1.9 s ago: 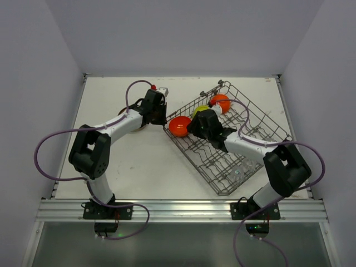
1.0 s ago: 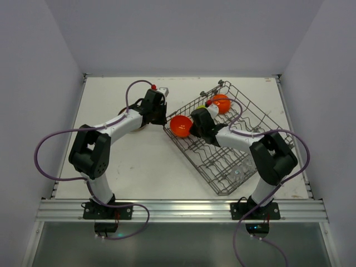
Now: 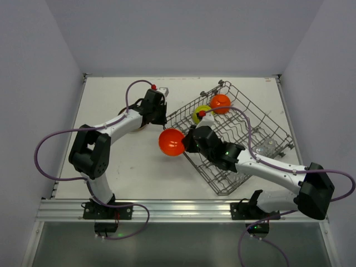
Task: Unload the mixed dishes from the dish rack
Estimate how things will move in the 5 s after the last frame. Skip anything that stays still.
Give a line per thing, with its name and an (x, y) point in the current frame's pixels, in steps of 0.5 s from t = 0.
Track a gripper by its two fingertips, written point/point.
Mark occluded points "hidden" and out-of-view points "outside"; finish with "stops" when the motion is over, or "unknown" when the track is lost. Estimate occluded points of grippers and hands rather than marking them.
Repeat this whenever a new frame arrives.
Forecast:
orange bowl: (172, 142) (164, 160) (160, 168) stops
robot's right gripper: (184, 140)/(184, 140) (175, 160)/(175, 160) (169, 162)/(169, 162) (167, 154)/(178, 151) (211, 116)/(224, 127) (209, 111)/(218, 125) (208, 104)/(216, 118) (208, 108)/(216, 121) (207, 108)/(214, 121) (206, 107)/(213, 119) (205, 106)/(211, 117)

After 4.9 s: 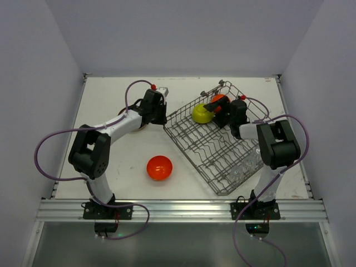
lime green bowl: (203, 113) (202, 113) (200, 115) (199, 117) (199, 118) (200, 118) (196, 117) (178, 136) (162, 159) (160, 163) (159, 166)
robot's right gripper: (205, 106)/(211, 117) (204, 106)/(208, 113) (203, 108)/(206, 113) (200, 109)/(202, 113) (197, 110)/(198, 113) (197, 111)/(197, 111) (191, 112)/(191, 112) (171, 148)/(171, 148) (156, 172)/(156, 172) (157, 175)/(157, 174) (159, 178)/(159, 176)

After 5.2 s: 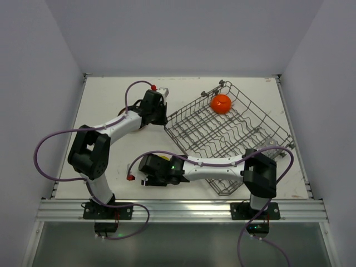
robot's right gripper: (158, 180)/(158, 173) (157, 179)/(157, 175) (156, 179)/(156, 178) (157, 180)/(157, 180) (157, 182)/(157, 177) (168, 160)/(172, 149) (226, 103)/(239, 112) (233, 95)/(241, 109) (226, 97)/(233, 111) stops

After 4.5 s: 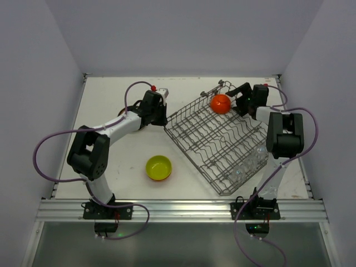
orange bowl: (221, 104) (220, 104) (220, 104) (220, 103) (220, 103) (220, 101) (220, 100) (218, 100) (218, 100) (216, 98) (213, 102)
robot's right gripper: (227, 93)/(234, 107) (227, 95)/(233, 108) (226, 93)/(232, 107) (222, 98)/(228, 111) (223, 95)/(228, 109) (221, 92)/(226, 104) (222, 91)/(224, 98) (219, 93)/(220, 95) (218, 94)/(218, 96) (218, 90)/(218, 90) (211, 98)/(211, 98)

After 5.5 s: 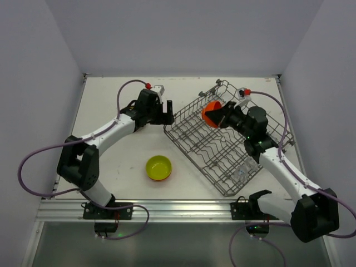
orange bowl: (212, 114) (185, 139) (161, 161) (158, 166) stops
robot's left gripper: (157, 119)/(173, 120) (119, 112)/(139, 106) (75, 129)/(96, 121) (75, 136)/(97, 128) (80, 135)/(102, 127) (80, 135)/(102, 127) (81, 135)/(103, 127) (111, 127)/(131, 125) (113, 132)/(134, 130) (112, 136)/(133, 134) (115, 136)/(136, 135)
robot's right gripper: (206, 113)/(206, 113) (179, 145)/(179, 145) (152, 168)/(152, 168) (150, 173)/(150, 173) (147, 175)/(152, 170) (148, 176)/(149, 174) (148, 175)/(150, 174) (207, 140)/(219, 139) (226, 157)/(247, 161) (236, 159)/(253, 172) (236, 163)/(250, 174)

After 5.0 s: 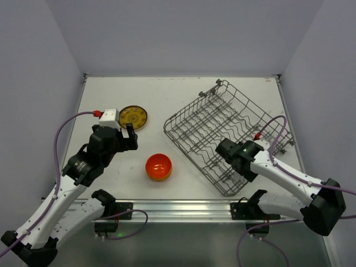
clear drinking glass: hidden hidden hidden hidden hidden hidden hidden (180, 126) (174, 117) (163, 111) (126, 127)
robot's left gripper: (115, 136)/(136, 136) (115, 137)/(136, 136) (116, 137)/(137, 136) (116, 137)/(137, 136) (115, 137)/(137, 136) (138, 132)/(153, 141) (169, 137)/(167, 153) (170, 135)/(167, 151) (172, 138)/(171, 142) (163, 111)/(163, 111) (112, 124)/(112, 124)
robot's right gripper: (236, 163)/(250, 174) (235, 165)/(248, 175) (239, 167)/(247, 174) (240, 166)/(248, 173) (238, 158)/(246, 165) (211, 125)/(217, 130) (192, 119)/(194, 119) (188, 127)/(190, 125) (184, 132)/(186, 129) (194, 125)/(204, 124) (213, 133)/(231, 135)

